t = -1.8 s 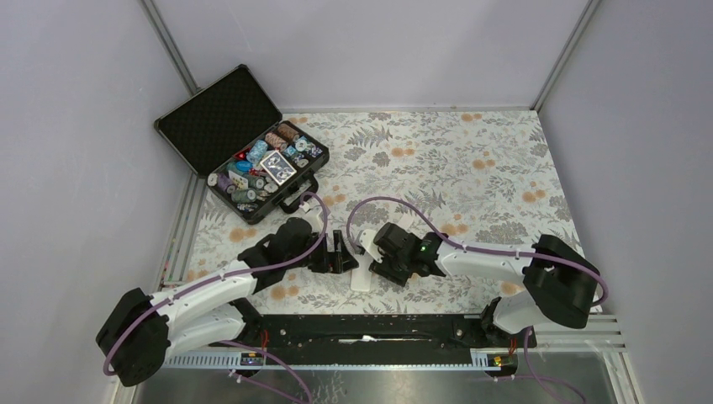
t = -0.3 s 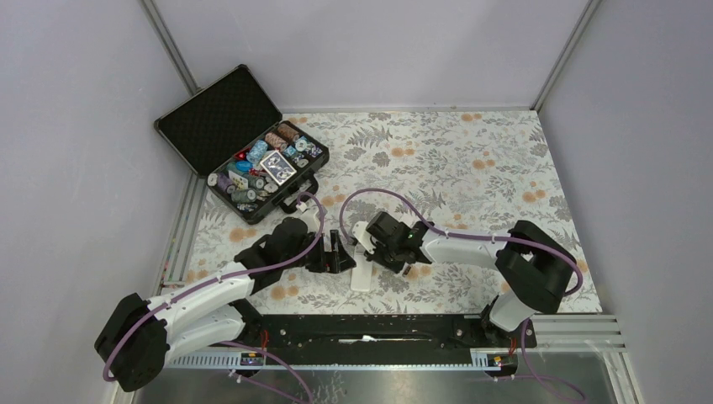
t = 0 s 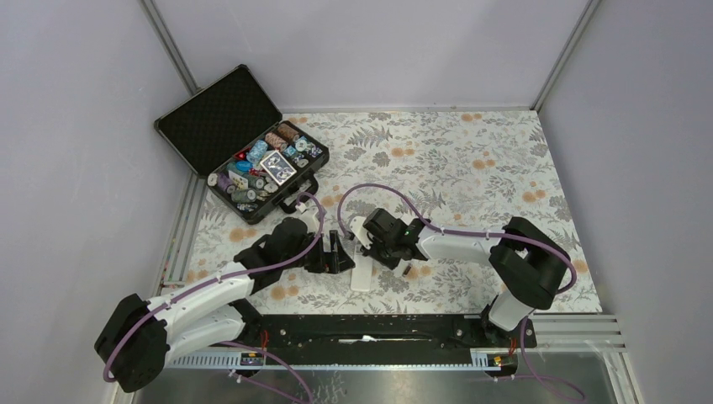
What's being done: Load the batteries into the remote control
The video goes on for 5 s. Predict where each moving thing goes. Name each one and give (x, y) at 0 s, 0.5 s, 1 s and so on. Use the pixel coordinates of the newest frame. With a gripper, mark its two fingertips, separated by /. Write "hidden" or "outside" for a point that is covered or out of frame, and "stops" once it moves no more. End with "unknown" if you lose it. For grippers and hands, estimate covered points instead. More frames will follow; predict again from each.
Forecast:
robot's left gripper: (333, 262)/(354, 263) (333, 262)/(353, 264) (333, 262)/(353, 264) (332, 262)/(353, 263) (332, 262)/(353, 263) (332, 259)/(354, 260) (328, 262)/(349, 261) (321, 263)/(341, 259) (316, 260)/(337, 255) stops
robot's right gripper: (382, 262)/(384, 259) (383, 267)/(389, 255) (389, 269)/(394, 259) (391, 268)/(394, 261) (391, 263)/(391, 263) (390, 256)/(390, 256) (376, 243)/(376, 243) (374, 247)/(374, 247) (371, 249)/(371, 249) stops

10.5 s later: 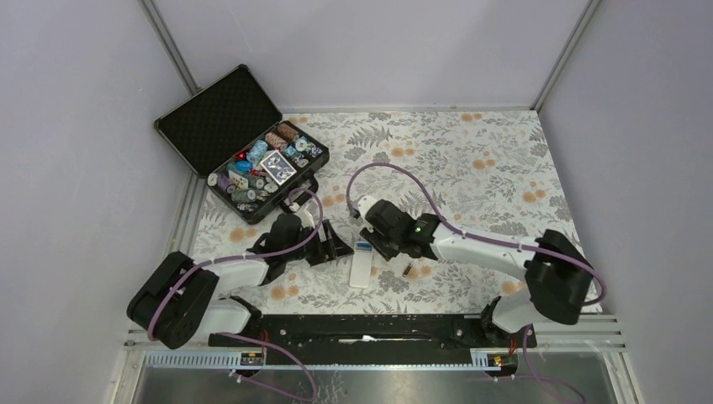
robot's left gripper: (337, 256)/(353, 251) (345, 250)/(355, 247) (350, 247)/(356, 244) stops
robot's right gripper: (380, 249)/(387, 240) (380, 236)/(387, 232) (374, 243)/(378, 241) stops

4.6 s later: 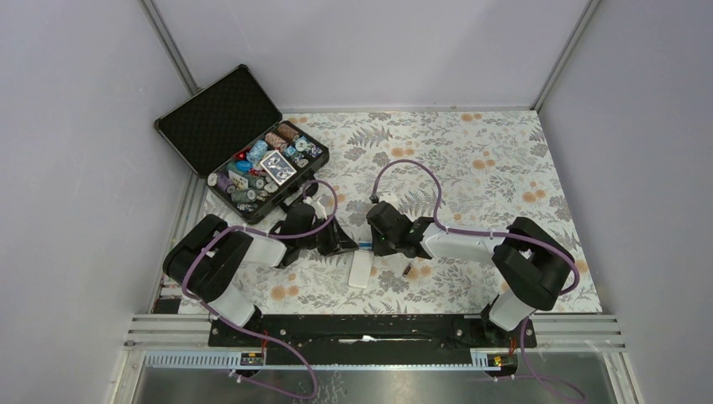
robot's left gripper: (354, 247)/(358, 246) (355, 247)/(358, 246) (355, 247)/(357, 246) (355, 247)/(357, 246) (355, 247)/(356, 246) (355, 247)/(356, 246) (355, 247)/(356, 246) (354, 247)/(356, 246) (349, 245)/(355, 242) (339, 242)/(345, 239) (337, 241)/(343, 238)

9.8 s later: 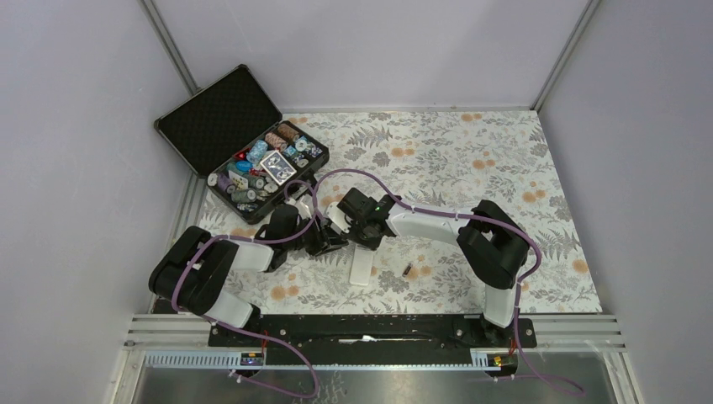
robot's left gripper: (342, 245)/(348, 242) (342, 245)/(348, 242) (342, 245)/(348, 242) (347, 248)/(352, 245) (354, 256)/(360, 254) (358, 261)/(364, 258) (352, 249)/(358, 247) stops
robot's right gripper: (368, 244)/(368, 243) (366, 245)/(368, 240) (367, 236)/(371, 228) (379, 244)/(388, 236) (381, 244)/(394, 237) (381, 243)/(395, 236) (374, 239)/(385, 234) (370, 240)/(380, 235) (369, 241)/(377, 238) stops

